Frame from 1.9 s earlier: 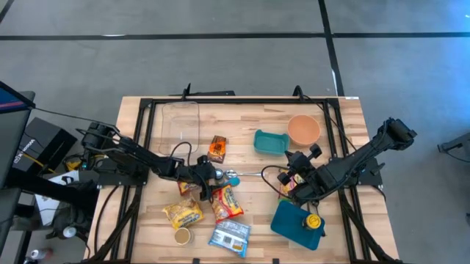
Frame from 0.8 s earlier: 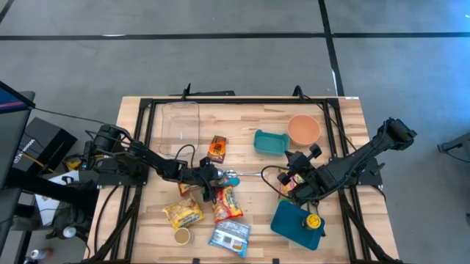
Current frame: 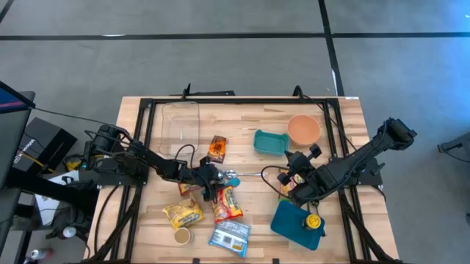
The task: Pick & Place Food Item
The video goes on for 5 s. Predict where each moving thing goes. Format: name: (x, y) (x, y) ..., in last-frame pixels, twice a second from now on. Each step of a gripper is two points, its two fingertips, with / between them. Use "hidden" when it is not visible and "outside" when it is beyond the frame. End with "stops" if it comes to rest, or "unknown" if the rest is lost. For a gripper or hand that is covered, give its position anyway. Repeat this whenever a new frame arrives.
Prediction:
glass spice jar with black lid: (219, 177) (218, 174) (218, 170) (218, 162) (218, 157) (217, 160) (219, 165) (232, 170) (236, 170) stops
robot's left gripper: (222, 176)/(223, 184) (223, 176)/(224, 184) (223, 170)/(223, 179) (225, 154)/(226, 163) (223, 156)/(224, 165) (222, 160)/(223, 168) (224, 165)/(224, 173) (238, 172)/(238, 180) (241, 173)/(240, 181) stops
robot's right gripper: (285, 151)/(285, 151) (285, 152)/(285, 152) (284, 149)/(284, 149) (278, 148)/(278, 148) (257, 175)/(257, 175) (252, 164)/(252, 164) (249, 164)/(249, 164) (248, 168)/(248, 168) (247, 172)/(247, 164) (245, 174)/(245, 160) (245, 173)/(245, 159)

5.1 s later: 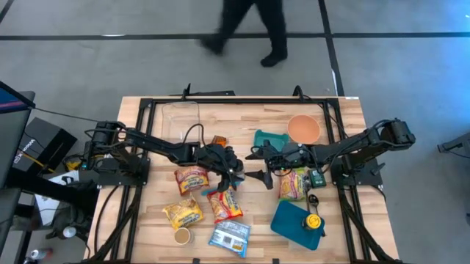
glass spice jar with black lid: (239, 169) (239, 169) (245, 171) (248, 171) (250, 172) (250, 172) (250, 172) (250, 172) (250, 172) (255, 172) (270, 183)
robot's left gripper: (244, 172)/(243, 180) (245, 172)/(244, 180) (250, 174)/(249, 182) (255, 175)/(255, 183) (255, 175)/(255, 182) (255, 174)/(255, 182) (255, 174)/(255, 182) (255, 174)/(255, 182) (254, 172)/(254, 185) (248, 169)/(247, 184) (248, 168)/(247, 183)
robot's right gripper: (245, 173)/(245, 159) (245, 174)/(245, 159) (245, 175)/(246, 160) (246, 175)/(247, 161) (246, 174)/(247, 162) (246, 172)/(247, 164) (246, 172)/(247, 164) (246, 172)/(247, 164) (246, 172)/(247, 164) (251, 173)/(251, 164) (267, 185)/(267, 175)

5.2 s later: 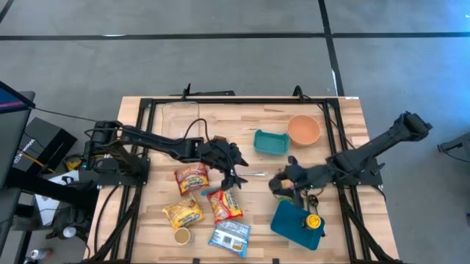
glass spice jar with black lid: (276, 188) (285, 204) (286, 212) (288, 216) (290, 216) (291, 216) (292, 218) (292, 217) (288, 210) stops
robot's right gripper: (274, 193)/(273, 182) (283, 210)/(282, 199) (282, 216)/(282, 205) (286, 222)/(286, 211) (288, 223)/(288, 212) (289, 222)/(290, 211) (291, 228)/(291, 217) (288, 222)/(289, 211) (285, 215)/(287, 205) stops

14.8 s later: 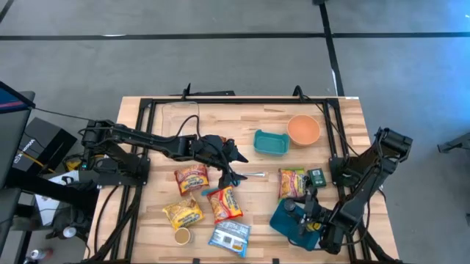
robot's right gripper: (284, 209)/(287, 199) (286, 210)/(288, 200) (287, 209)/(289, 198) (290, 213)/(289, 201) (286, 212)/(284, 199) (280, 209)/(275, 198) (291, 211)/(285, 200) (294, 209)/(287, 199) (293, 214)/(287, 205) stops

